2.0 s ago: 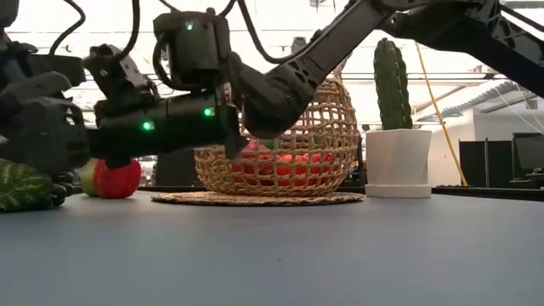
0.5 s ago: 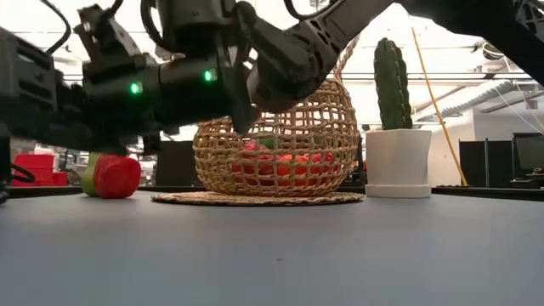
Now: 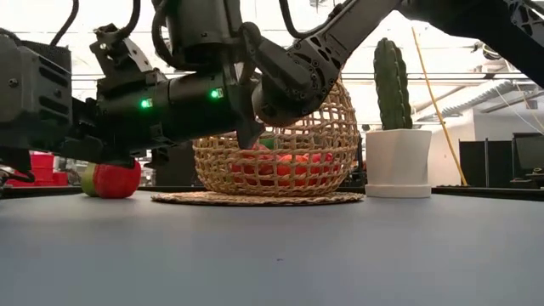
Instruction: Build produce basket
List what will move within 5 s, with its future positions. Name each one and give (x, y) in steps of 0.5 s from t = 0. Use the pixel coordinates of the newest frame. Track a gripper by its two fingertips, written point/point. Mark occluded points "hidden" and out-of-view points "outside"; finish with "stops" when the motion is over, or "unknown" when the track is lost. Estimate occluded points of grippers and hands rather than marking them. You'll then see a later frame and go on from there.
dark grape bunch with green leaf: (1, 189) (3, 184) (4, 185) (4, 185) (23, 186) (43, 186) (53, 186) (53, 186) (53, 186) (43, 187) (36, 187)
robot's left gripper: (27, 167)/(25, 160) outside outside outside outside/(15, 200) (103, 118)/(108, 107) (125, 115)/(129, 106) (103, 164)/(107, 155) (126, 185)/(127, 185) (96, 179)/(96, 179) (73, 181)/(80, 177)
robot's right gripper: (4, 119)/(57, 136) (12, 134)/(63, 145) (12, 112)/(61, 129) (21, 115)/(62, 133) (27, 125)/(67, 140) (32, 122)/(71, 136) (35, 129)/(73, 143) (92, 147)/(124, 148) (145, 134)/(170, 135) (224, 23)/(235, 42) (232, 31)/(240, 49)

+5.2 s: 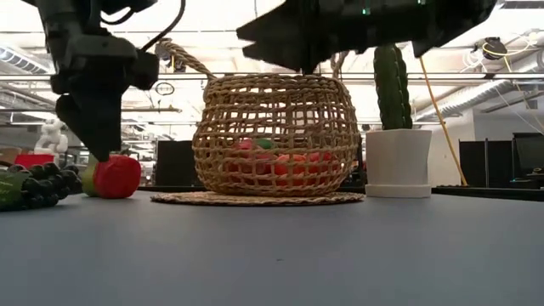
dark grape bunch with green leaf: (37, 186) (32, 187) (43, 185) (91, 163) (185, 80) (239, 76) (267, 49) (275, 82) (276, 122) (274, 139) (270, 144)
robot's left gripper: (105, 159)/(115, 150) (40, 168)/(47, 172) (34, 205)/(39, 206) (145, 135)/(147, 129) (219, 31)/(216, 21) (249, 39)/(249, 31) (240, 20)/(243, 1) (209, 24)/(220, 18) (190, 70)/(203, 72) (181, 81)/(193, 84) (174, 79)/(186, 82)
robot's right gripper: (231, 23)/(238, 43) (211, 51)/(222, 71) (208, 67)/(220, 88) (208, 79)/(219, 103) (197, 7)/(206, 63) (202, 64)/(211, 88) (232, 42)/(233, 45) (253, 51)/(255, 52) (253, 121)/(258, 123) (252, 107)/(267, 114) (261, 48)/(273, 61)

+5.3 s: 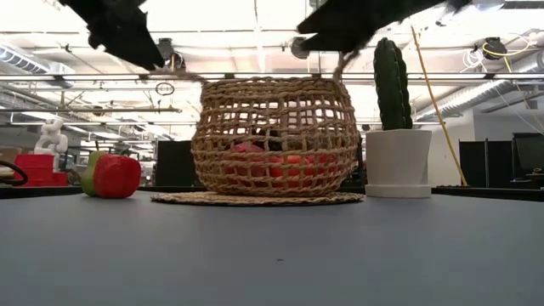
robot's left gripper: (156, 70)/(165, 66) (143, 72)/(152, 72) (139, 86)/(145, 80) (145, 110)/(152, 107) (107, 155)/(113, 155) (75, 172)/(80, 174) outside (67, 150)/(64, 149) (111, 133)/(128, 136) (128, 144)/(135, 146) (125, 158)/(130, 160)
robot's right gripper: (291, 26)/(298, 44) outside outside (150, 16)/(167, 29) (11, 68)/(60, 74) outside/(43, 134) outside/(10, 118) (11, 192)/(64, 168) (113, 169)/(141, 162) (120, 178)/(147, 172) (120, 180)/(148, 175)

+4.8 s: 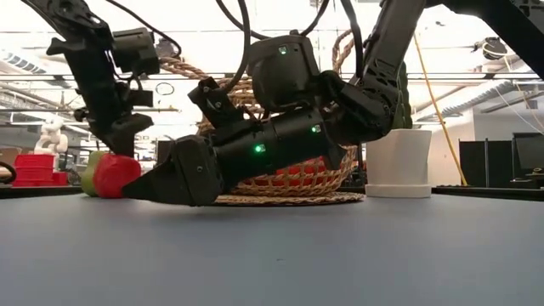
red bell pepper: (116, 176) (116, 175) (118, 156) (119, 109) (137, 98) (152, 100) (159, 102) (195, 78) (250, 54) (282, 107) (297, 122)
robot's left gripper: (125, 156)/(132, 160) (127, 156)/(129, 156) (131, 138)/(132, 137) (137, 97)/(135, 95) (164, 62)/(160, 59) (173, 71)/(169, 69) (167, 40)/(143, 26) (139, 47)/(116, 27) (135, 56)/(124, 44) (142, 63)/(138, 52) (132, 98)/(134, 88)
robot's right gripper: (119, 177)/(147, 173) (116, 177)/(143, 174) (129, 111)/(157, 125) (116, 75)/(146, 117) (89, 32)/(126, 90) (99, 68)/(124, 105) (97, 87)/(122, 115) (151, 53)/(166, 69) (227, 61)/(241, 58) (257, 111)/(273, 111) (259, 109)/(279, 109)

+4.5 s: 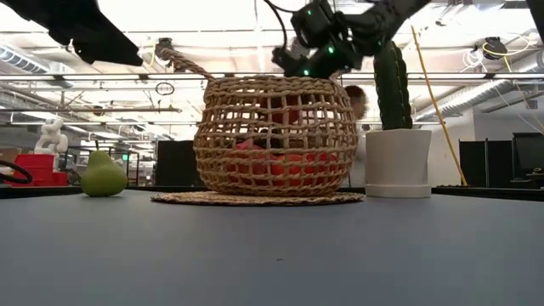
red bell pepper: (282, 107) (297, 122) (317, 143) (323, 147) stops
robot's left gripper: (142, 63)/(138, 52) (132, 98)/(134, 88) (109, 146)/(116, 139) (109, 147)/(115, 140) (112, 149)/(120, 143) (115, 149)/(129, 144) (105, 152)/(135, 149) (104, 160)/(134, 155) (87, 153)/(119, 154) (97, 154)/(127, 157) (115, 162)/(127, 164)
robot's right gripper: (257, 111)/(273, 111) (259, 109)/(279, 109) (244, 32)/(264, 37) outside (98, 51)/(130, 56) (88, 143)/(124, 136) (88, 148)/(125, 143) (101, 167)/(134, 158) (113, 179)/(143, 168) (112, 179)/(143, 168) (119, 190)/(148, 178)

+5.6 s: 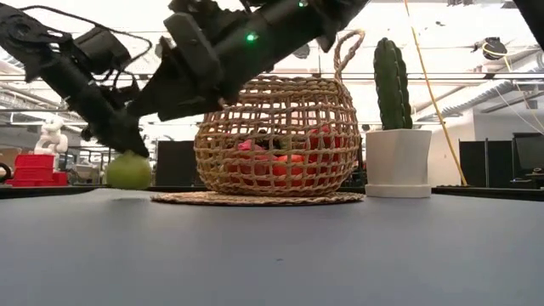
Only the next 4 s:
green pear: (129, 168) (139, 124) (134, 79) (139, 52) (144, 25) (143, 26) (167, 34) (243, 40) (284, 112)
robot's left gripper: (141, 154)/(149, 153) (154, 113)/(150, 105) (151, 63)/(135, 50) outside outside outside (176, 31)/(149, 3) (173, 45)/(151, 16) (161, 67)/(129, 42)
robot's right gripper: (126, 101)/(156, 110) (162, 111)/(190, 117) (148, 61)/(174, 87) outside/(150, 31) outside/(152, 32) (129, 14)/(153, 48) (156, 17)/(173, 38) (234, 40)/(252, 35) (254, 91)/(278, 89)

